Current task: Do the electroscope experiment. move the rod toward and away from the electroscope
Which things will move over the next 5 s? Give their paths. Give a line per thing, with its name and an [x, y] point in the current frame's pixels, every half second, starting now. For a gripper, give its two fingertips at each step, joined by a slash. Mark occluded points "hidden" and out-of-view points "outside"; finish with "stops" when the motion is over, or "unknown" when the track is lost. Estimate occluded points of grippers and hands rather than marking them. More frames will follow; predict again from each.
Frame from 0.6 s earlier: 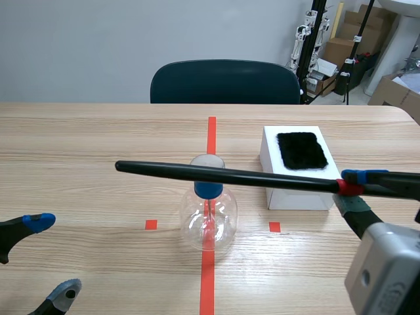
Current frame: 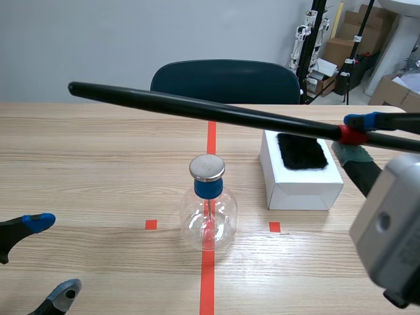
black rod with red tape band: [253, 118] [287, 78] [321, 38] [328, 46] [318, 86] [301, 118] [294, 133] [290, 128] [283, 117] [277, 106] [270, 134]
robot's right gripper: [339, 144]/[346, 129] [348, 131]/[355, 117] [419, 40]/outside outside [394, 81]/[397, 70] [364, 103]/[365, 94] [355, 118]/[355, 109] [358, 107]/[360, 97] [395, 72]/[404, 57] [373, 149]/[382, 134] [369, 170]/[378, 156]

